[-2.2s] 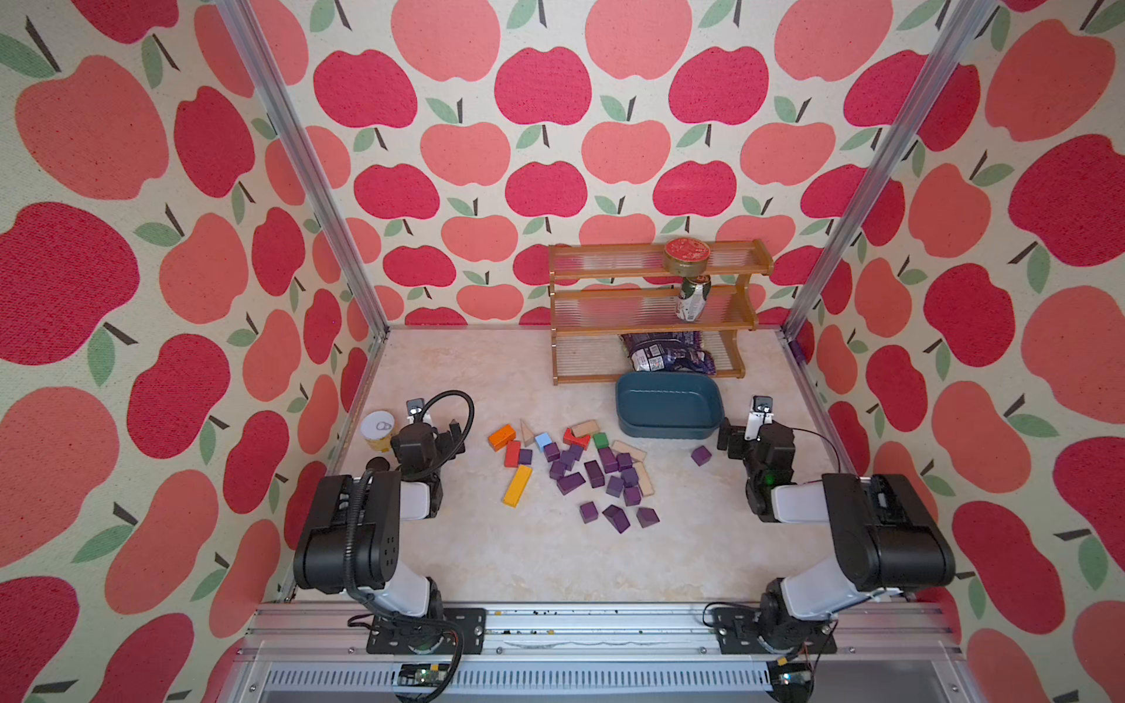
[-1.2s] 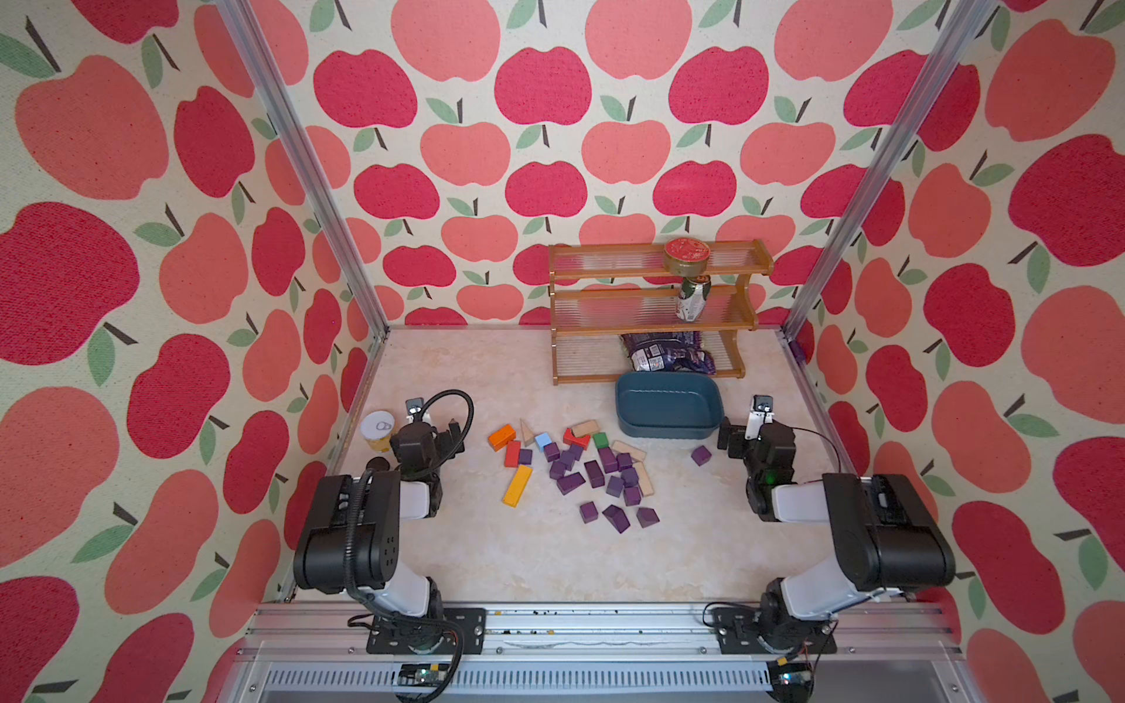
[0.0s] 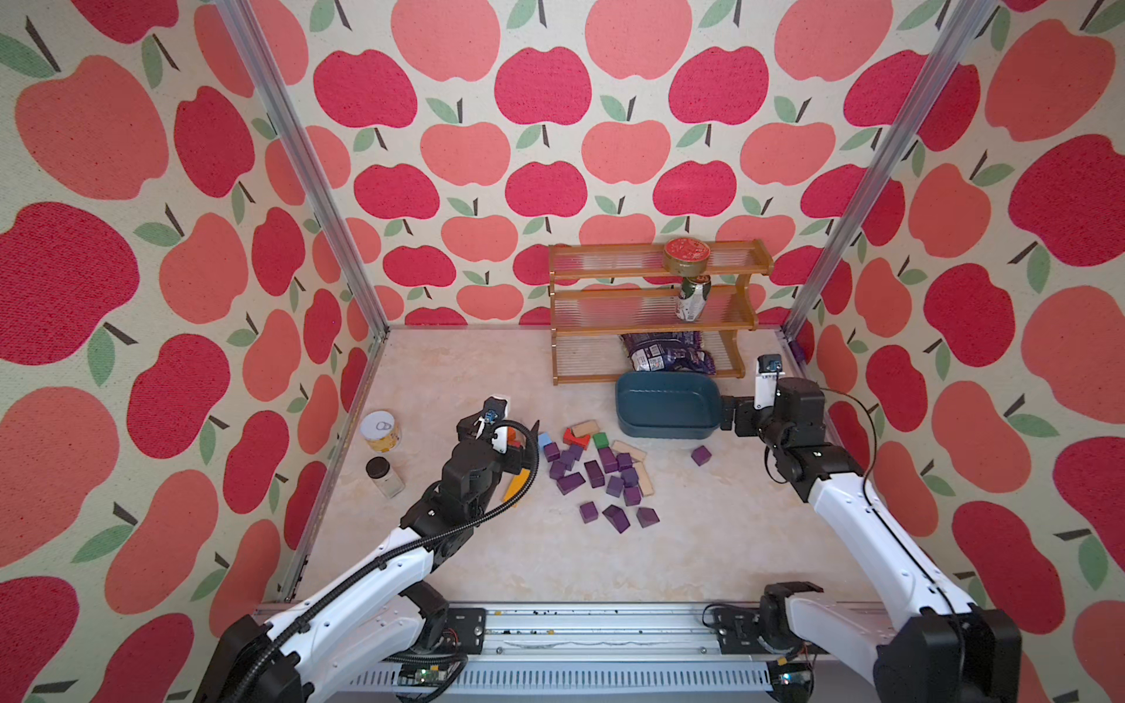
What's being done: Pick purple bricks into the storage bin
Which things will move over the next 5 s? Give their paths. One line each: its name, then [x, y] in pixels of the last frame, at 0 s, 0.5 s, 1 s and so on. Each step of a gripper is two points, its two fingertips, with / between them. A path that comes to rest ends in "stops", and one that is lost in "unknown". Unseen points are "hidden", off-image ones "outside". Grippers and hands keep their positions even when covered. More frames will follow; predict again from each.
robot's left gripper: [487, 411]/[535, 423] [513, 436]/[556, 457] stops
robot's right gripper: [722, 399]/[770, 397] [707, 433]/[746, 434] [702, 460]/[735, 465] [699, 451]/[730, 459] [692, 452]/[719, 459] [694, 452]/[718, 458] [691, 450]/[714, 456] [695, 449]/[712, 453] [696, 442]/[714, 446] [696, 430]/[714, 433] [686, 390]/[703, 393]

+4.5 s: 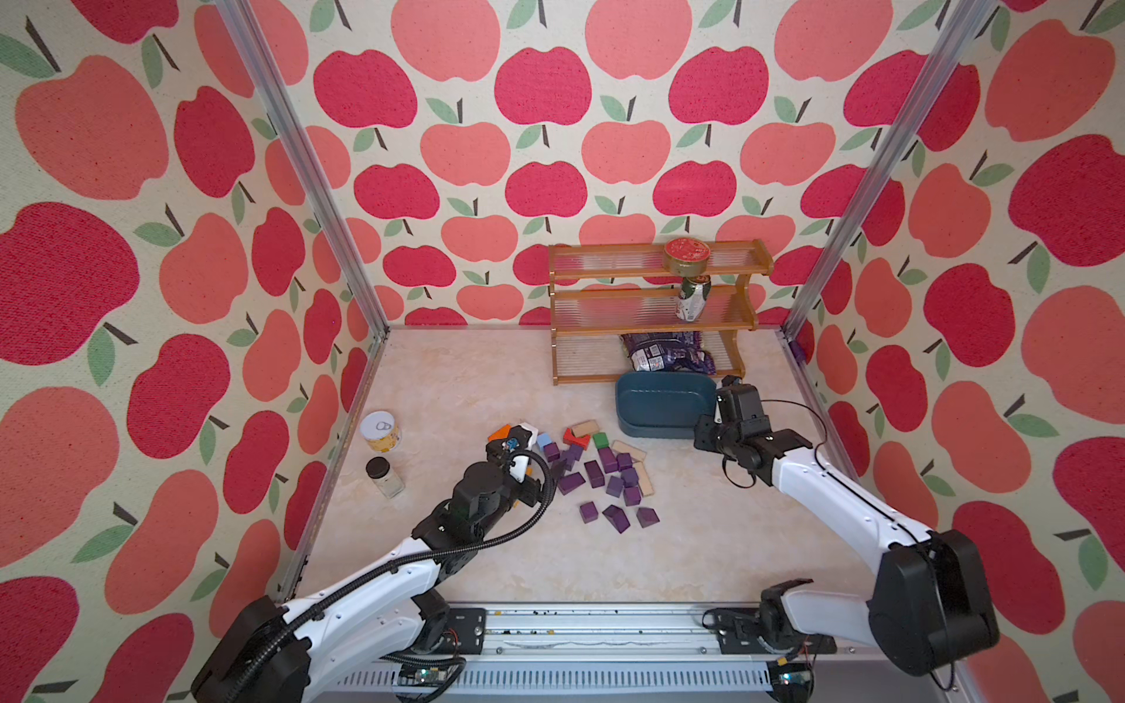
robot's right gripper: [696, 428]/[714, 431] [684, 389]/[701, 391] [666, 391]/[682, 393] [658, 389]/[685, 392] [644, 398]/[675, 395] [646, 469]/[670, 463] [631, 505]/[652, 495] [638, 519]/[656, 513] [642, 517]/[657, 512] [641, 507]/[653, 504] [647, 506]/[658, 502]

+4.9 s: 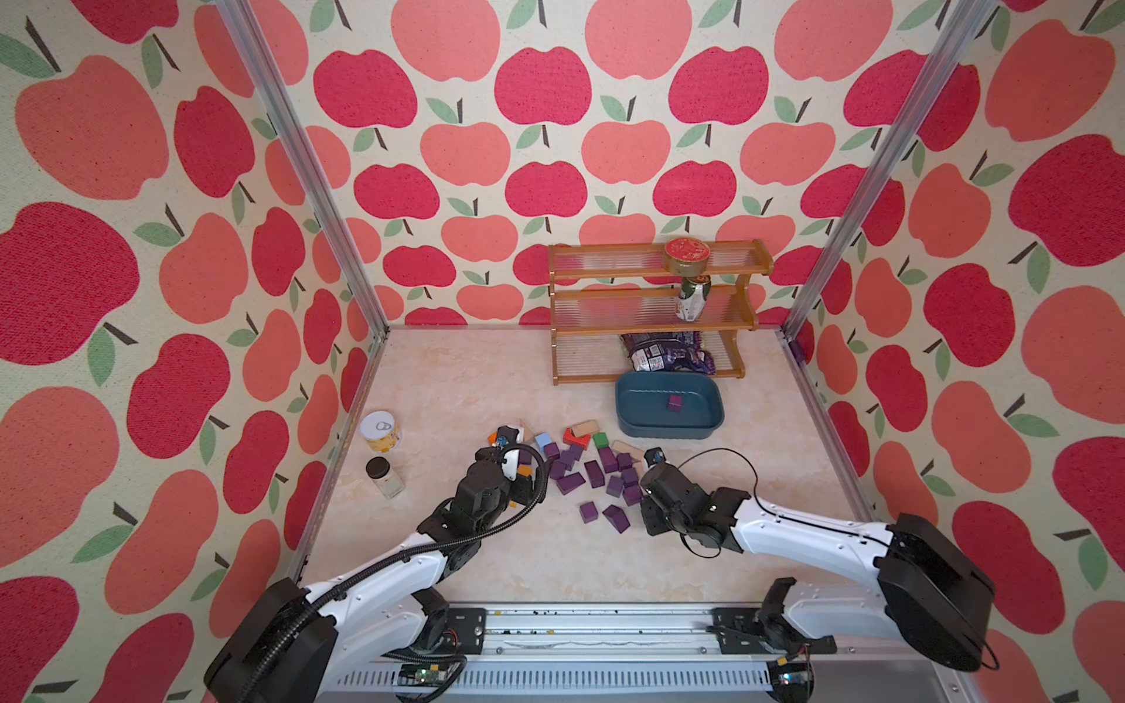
robot's right gripper: [645, 506]/[656, 503] [655, 505]/[667, 502] [649, 507]/[670, 502] [649, 514]/[670, 509] [650, 509]/[669, 503] [648, 500]/[663, 496] [647, 491]/[657, 488] [650, 491]/[658, 489] [657, 486]/[660, 486] [660, 494]/[681, 489] [670, 476]/[697, 469]

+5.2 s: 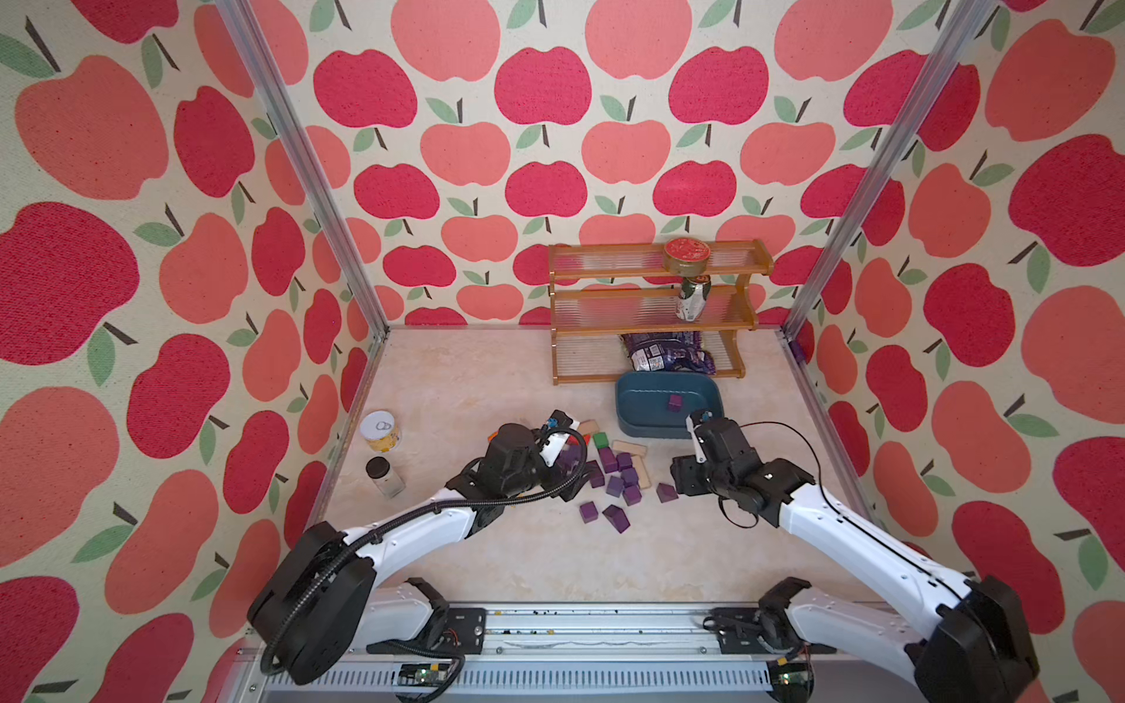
robot's left gripper: [566, 441]/[595, 470] [621, 456]/[646, 489] [652, 475]/[672, 504] [659, 479]/[674, 502] [662, 484]/[672, 498] [664, 482]/[671, 492] [660, 457]/[668, 466] [660, 412]/[668, 421] [649, 393]/[658, 400] [641, 395]/[652, 405] [638, 390]/[655, 405]
robot's right gripper: [672, 469]/[704, 466] [691, 446]/[738, 447] [708, 444]/[758, 447] [715, 445]/[766, 449] [716, 445]/[767, 450] [717, 447]/[768, 452] [716, 457]/[766, 462] [713, 463]/[762, 470] [712, 470]/[759, 479] stops

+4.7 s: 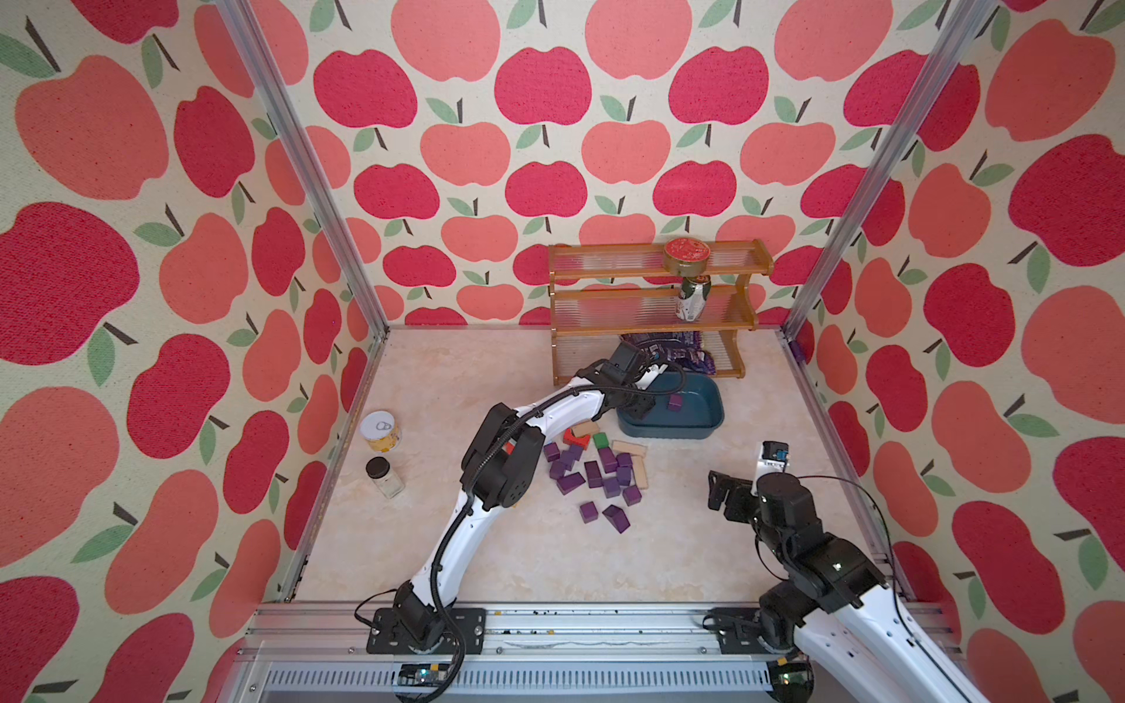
robot's left gripper: [640, 392]/[654, 405] [638, 381]/[658, 399] [634, 358]/[670, 386] [599, 372]/[640, 399] [560, 423]/[601, 450] [536, 448]/[575, 475] stops
robot's right gripper: [710, 474]/[757, 482] [706, 476]/[751, 483] [702, 479]/[746, 485] [689, 481]/[731, 484] [666, 485]/[706, 483] [635, 510]/[665, 500] [619, 522]/[647, 506] [610, 521]/[637, 504] [606, 521]/[629, 506] stops

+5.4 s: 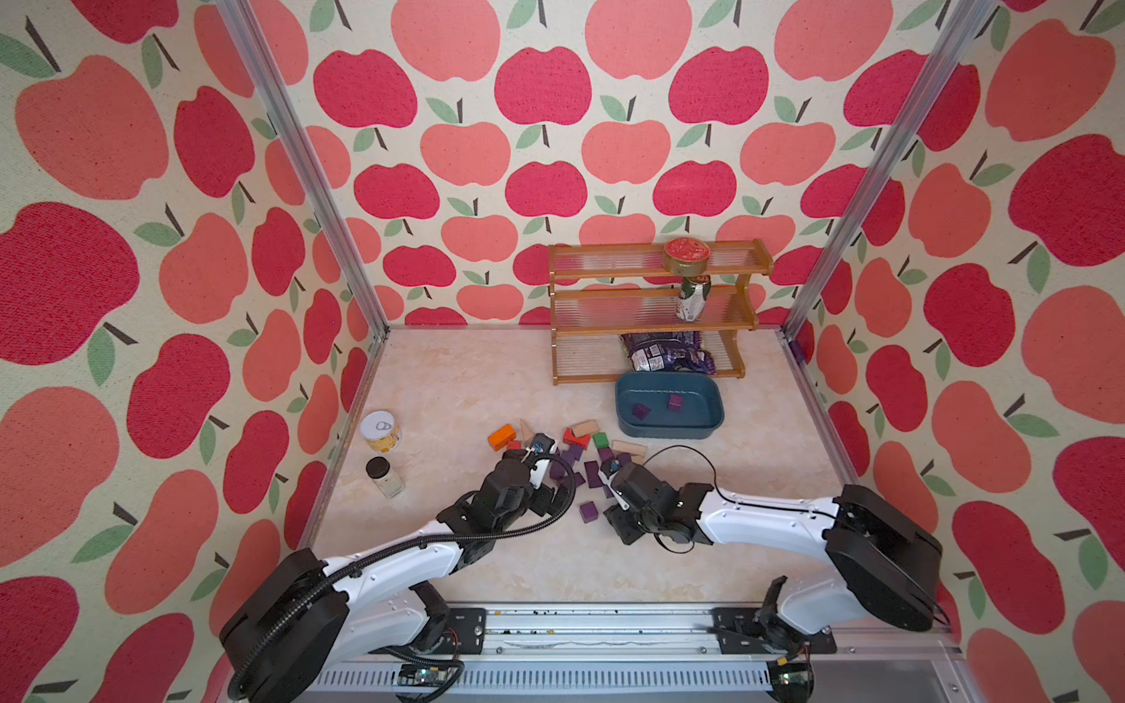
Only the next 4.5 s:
robot's right gripper: [609, 521]/[623, 511] [613, 516]/[625, 508] [617, 497]/[629, 489] [630, 445]/[643, 440] [653, 404]/[666, 401] [647, 396]/[659, 394] [642, 396]/[671, 390] [643, 436]/[675, 428] [661, 453]/[697, 448] [649, 478]/[683, 470]

